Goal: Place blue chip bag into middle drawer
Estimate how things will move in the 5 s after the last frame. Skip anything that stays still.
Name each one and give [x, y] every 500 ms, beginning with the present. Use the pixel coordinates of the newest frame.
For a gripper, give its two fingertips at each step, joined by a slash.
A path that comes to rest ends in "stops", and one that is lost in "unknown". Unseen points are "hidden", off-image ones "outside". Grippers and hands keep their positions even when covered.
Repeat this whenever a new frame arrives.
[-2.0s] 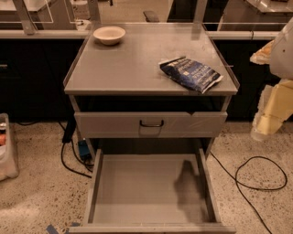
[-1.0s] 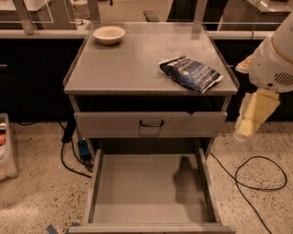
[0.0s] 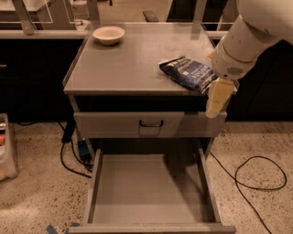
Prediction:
blue chip bag: [191, 75] [191, 75] [191, 75] [191, 75] [191, 75] [191, 75] [191, 75] [191, 73] [190, 69] stops
robot gripper: [211, 116]/[208, 58] [206, 106]/[202, 52] [198, 110]/[195, 58] [193, 114]/[189, 64] [194, 108]/[189, 58] [195, 102]/[188, 52] [193, 96]/[185, 48] [191, 90]/[185, 53] [188, 79]/[185, 64] [187, 76]/[185, 66] [187, 75]/[185, 67]

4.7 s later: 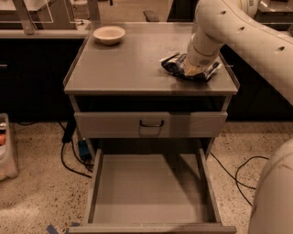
blue chip bag: [190, 67] [190, 67] [190, 67] [190, 68] [190, 69] [190, 69] [190, 69] [191, 68] [190, 64] [188, 60] [187, 60]
robot gripper: [187, 75]/[185, 67] [187, 75]/[185, 67] [187, 75]/[185, 67] [189, 80]/[185, 62] [194, 96]/[185, 47] [196, 91]/[186, 43] [197, 87]/[187, 40] [197, 82]/[188, 41] [194, 73]/[189, 53] [192, 67]/[190, 58] [192, 65]/[190, 59]

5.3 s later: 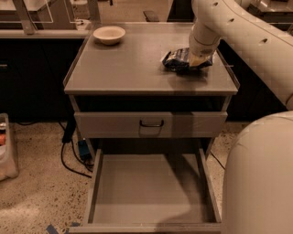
robot gripper: [192, 65]/[190, 59] [192, 65]/[191, 59] [194, 71]/[190, 54] [196, 79]/[188, 47] [199, 83]/[188, 43] [201, 85]/[188, 40] [202, 82]/[189, 40] [202, 80]/[189, 40] [199, 76]/[190, 45] [197, 68]/[192, 53] [196, 64]/[193, 56]

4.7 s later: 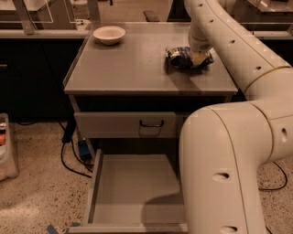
blue chip bag: [190, 58] [190, 57] [190, 57] [194, 50] [198, 42] [201, 48] [201, 63] [201, 64] [195, 69] [186, 77] [181, 85]
robot gripper: [196, 65]/[193, 56] [195, 64]/[193, 56] [195, 62]/[193, 57] [200, 49]/[198, 44] [205, 37]/[203, 32] [213, 41]/[210, 35] [219, 55]/[216, 49] [219, 55]/[216, 49] [212, 59]/[209, 53] [203, 68]/[199, 62] [199, 75]/[195, 68]

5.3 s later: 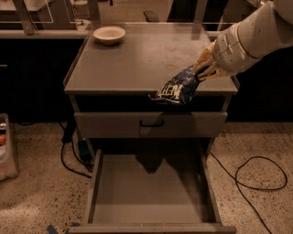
blue chip bag: [179, 88] [176, 106] [173, 124] [172, 137] [168, 149] [164, 162] [162, 168] [161, 173] [158, 183] [152, 190] [150, 191]
robot gripper: [198, 78]/[194, 70] [194, 98]/[190, 91] [190, 119]/[186, 112] [187, 132]/[183, 126] [183, 144]/[179, 138] [178, 158]/[175, 152] [175, 164]/[172, 159] [175, 170]/[171, 164] [170, 181]/[168, 175] [163, 189]/[162, 183] [161, 191]/[160, 185]

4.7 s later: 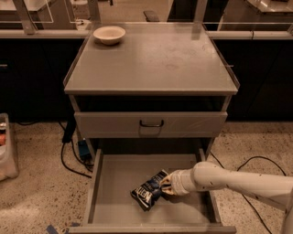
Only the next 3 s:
robot gripper: [162, 190]/[160, 184] [161, 191]/[159, 186] [160, 192]/[159, 186] [162, 198]/[158, 182] [168, 213]/[158, 168] [171, 211]/[159, 166] [177, 207]/[163, 160]

